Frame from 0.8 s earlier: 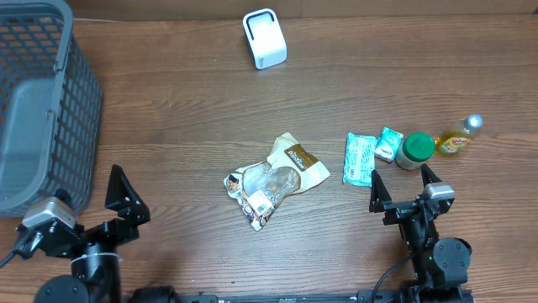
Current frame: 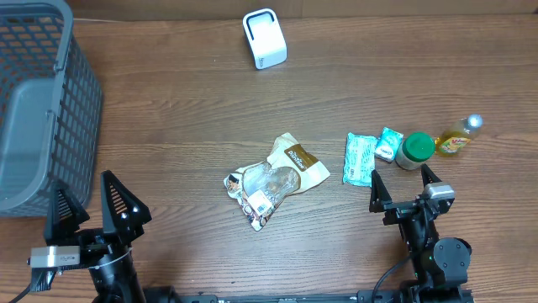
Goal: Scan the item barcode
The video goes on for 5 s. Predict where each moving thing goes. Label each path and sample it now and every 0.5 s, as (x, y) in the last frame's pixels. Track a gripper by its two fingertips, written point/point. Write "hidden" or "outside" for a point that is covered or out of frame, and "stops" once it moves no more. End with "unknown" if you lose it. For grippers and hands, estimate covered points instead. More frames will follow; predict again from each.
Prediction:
robot's left gripper: (61, 179)/(105, 170) (45, 187)/(94, 189) (66, 185)/(112, 189) (105, 173)/(143, 162) (117, 188)/(155, 171) stops

